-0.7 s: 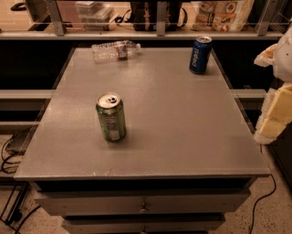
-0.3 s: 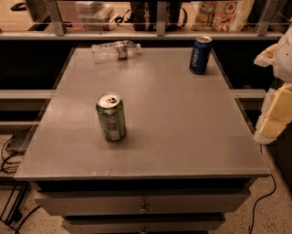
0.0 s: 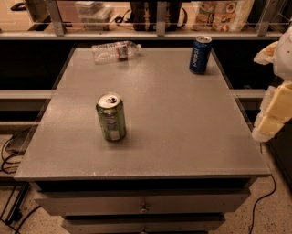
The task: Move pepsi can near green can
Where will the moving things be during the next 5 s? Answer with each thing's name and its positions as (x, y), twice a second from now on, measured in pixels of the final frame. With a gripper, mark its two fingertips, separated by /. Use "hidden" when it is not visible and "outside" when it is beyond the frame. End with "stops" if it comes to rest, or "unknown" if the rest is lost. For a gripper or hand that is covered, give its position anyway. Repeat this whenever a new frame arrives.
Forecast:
blue pepsi can: (201, 55) (201, 55) (201, 55) (201, 55) (201, 55) (201, 55) (201, 55) (201, 55) (201, 55) (198, 56) (192, 56)
robot gripper with yellow fingers: (259, 136)/(255, 60) (241, 121)/(244, 55) (229, 107)/(239, 48) (220, 93)/(237, 42) (215, 86)/(236, 39) (210, 81)/(238, 40) (204, 75)/(237, 42) (198, 69)/(231, 41) (192, 63)/(221, 40) (187, 57)/(206, 40) (182, 54)/(192, 40)

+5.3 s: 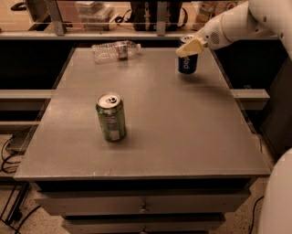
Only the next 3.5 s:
blue pepsi can: (188, 54) (182, 54) (176, 61) (166, 71) (156, 80) (147, 89) (143, 97) (144, 103)
robot gripper with yellow fingers: (179, 53)/(187, 40) (173, 53)/(181, 38) (168, 61)/(175, 45) (159, 71)/(165, 54) (151, 80)/(154, 61) (143, 88)/(142, 68) (139, 98)/(137, 75) (141, 106)/(137, 82)

